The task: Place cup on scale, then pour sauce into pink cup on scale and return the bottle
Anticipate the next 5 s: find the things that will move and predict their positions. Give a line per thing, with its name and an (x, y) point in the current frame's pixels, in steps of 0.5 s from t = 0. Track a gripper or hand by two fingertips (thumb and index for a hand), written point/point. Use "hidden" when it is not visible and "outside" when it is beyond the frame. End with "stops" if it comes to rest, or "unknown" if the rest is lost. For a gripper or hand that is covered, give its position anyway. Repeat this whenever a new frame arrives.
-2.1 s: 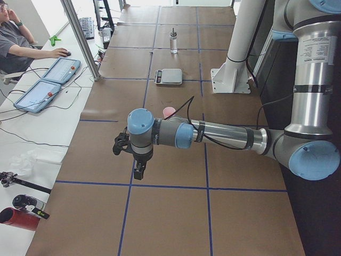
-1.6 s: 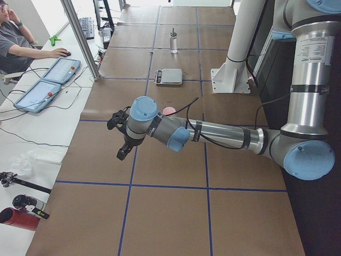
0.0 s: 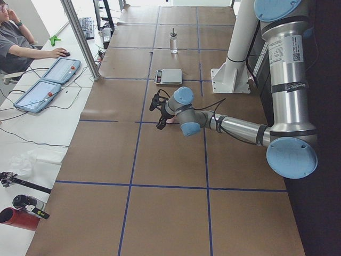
pink cup: (169, 115) (168, 113) (166, 112) (165, 111) (163, 98) (161, 82) (159, 67) (162, 66) (165, 68) (166, 69) (167, 69)
hand on the left: (7, 13)/(7, 9) (7, 13)/(7, 9) (7, 13)/(7, 9) (7, 13)/(7, 9) (7, 13)/(7, 9) (7, 13)/(7, 9) (7, 13)/(7, 9) (6, 13)/(6, 8) (5, 13)/(4, 9) (3, 15)/(3, 11) (2, 18)/(1, 14)
hand on the right: (63, 51)/(68, 52) (63, 51)/(68, 52) (63, 51)/(68, 52) (63, 51)/(68, 52) (64, 51)/(69, 52) (64, 50)/(69, 52) (64, 50)/(69, 52) (37, 57)/(41, 60) (15, 65)/(18, 69) (15, 68)/(17, 73) (15, 71)/(17, 77)
robot's left gripper: (158, 126)/(163, 113) (167, 123)/(169, 112) (166, 120)/(167, 113) (163, 114)/(163, 114) (160, 107)/(160, 107) (150, 80)/(151, 80) (156, 66)/(156, 66) (161, 68)/(161, 68) (165, 70)/(165, 69) (168, 69)/(168, 69) (167, 67)/(170, 60)

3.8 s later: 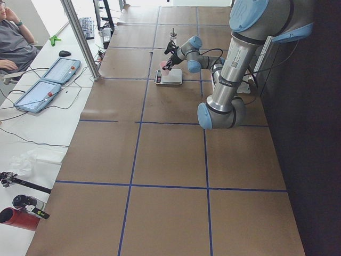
hand on the left: (5, 12)/(5, 7) (4, 14)/(3, 10) (3, 17)/(2, 13) (1, 19)/(0, 16) (1, 18)/(0, 15) (1, 16)/(0, 13) stops
hand on the right: (14, 63)/(18, 68) (15, 67)/(17, 72) (15, 70)/(17, 76) (15, 73)/(16, 80) stops
robot's left gripper: (164, 69)/(164, 69) (167, 70)/(167, 69) (168, 68)/(169, 65) (161, 66)/(165, 56) (139, 88)/(147, 80) (122, 133)/(136, 124) (133, 177)/(144, 162) (139, 184)/(149, 168) (138, 181)/(148, 165) (138, 178)/(148, 162) (138, 178)/(148, 162)
robot's right gripper: (169, 4)/(166, 0) (169, 4)/(166, 1) (169, 4)/(167, 1) (169, 4)/(167, 1) (168, 2)/outside (171, 4)/(170, 2) (177, 14)/(177, 11) (183, 28)/(183, 23) (182, 41)/(181, 36) (178, 49)/(177, 43) (177, 50)/(176, 45)

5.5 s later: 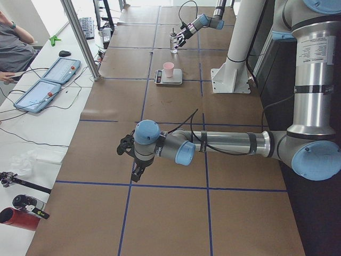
clear glass sauce bottle with metal spout: (174, 42) (174, 42) (174, 42) (173, 42) (173, 40) (172, 39) (170, 37) (167, 34) (165, 37) (162, 40) (160, 43)
hand on the left: (1, 14)/(0, 12) (1, 15)/(0, 12) (1, 15)/(0, 12) (1, 15)/(0, 12) (1, 15)/(0, 12) (1, 15)/(0, 12) (2, 13)/(1, 9) (3, 10)/(3, 5) (8, 9)/(8, 4) (14, 7)/(14, 2) (18, 7)/(18, 1)
robot's left gripper: (138, 178)/(148, 162) (138, 178)/(148, 162) (138, 178)/(148, 162) (138, 178)/(148, 162) (138, 178)/(148, 162) (138, 178)/(148, 162) (138, 178)/(148, 162) (145, 183)/(153, 166) (149, 186)/(156, 168) stops
robot's right gripper: (175, 49)/(174, 44) (174, 48)/(173, 42) (173, 47)/(172, 41) (173, 47)/(172, 41) (171, 45)/(170, 41) (170, 43)/(169, 39) (168, 39)/(167, 35) (165, 39)/(164, 33) (163, 41)/(161, 35) (159, 45)/(158, 38) (157, 51)/(155, 43)

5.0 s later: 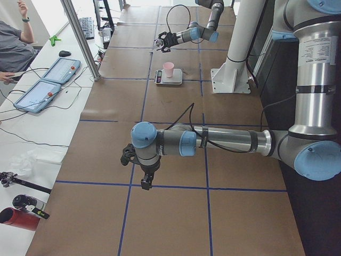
clear glass sauce bottle with metal spout: (160, 43) (161, 44) (162, 46) (162, 46) (162, 46) (162, 46) (163, 46) (163, 46) (163, 46) (164, 47) (165, 48)
hand on the left: (19, 6)/(19, 1) (11, 9)/(10, 5) (4, 12)/(2, 10) (1, 14)/(0, 12) (1, 15)/(0, 13) stops

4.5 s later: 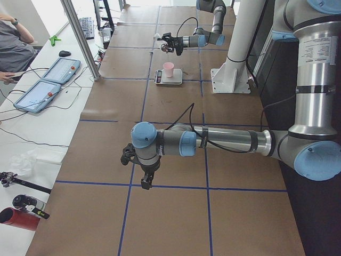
clear glass sauce bottle with metal spout: (164, 47) (165, 48) (166, 49) (167, 46) (169, 43) stops
robot's right gripper: (159, 49)/(158, 41) (161, 54)/(159, 45) (163, 56)/(161, 49) (167, 50)/(166, 45) (168, 46)/(167, 41) (167, 45)/(167, 41) (167, 46)/(167, 42) (168, 47)/(167, 41) (168, 47)/(168, 40) (170, 46)/(170, 40) (174, 47)/(173, 41)

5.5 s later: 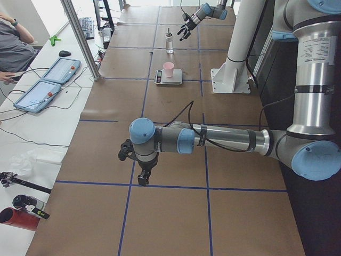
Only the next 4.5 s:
hand on the left: (1, 17)/(0, 14) (1, 17)/(0, 14) (1, 14)/(0, 11) (2, 10)/(1, 4) (2, 8)/(1, 3) (2, 7)/(1, 2) (2, 7)/(1, 3) (2, 8)/(0, 3) (2, 9)/(0, 4) (1, 17)/(0, 14)
robot's left gripper: (147, 182)/(155, 165) (147, 182)/(154, 164) (147, 182)/(155, 164) (146, 182)/(154, 165) (146, 184)/(154, 167) (148, 185)/(155, 167) (149, 186)/(156, 168) (150, 187)/(157, 168) stops
robot's right gripper: (180, 42)/(178, 36) (174, 30)/(171, 24) (171, 10)/(167, 6) (167, 1)/outside (175, 3)/outside (177, 5)/(176, 1) (176, 5)/(175, 1) (177, 5)/(176, 2) stops

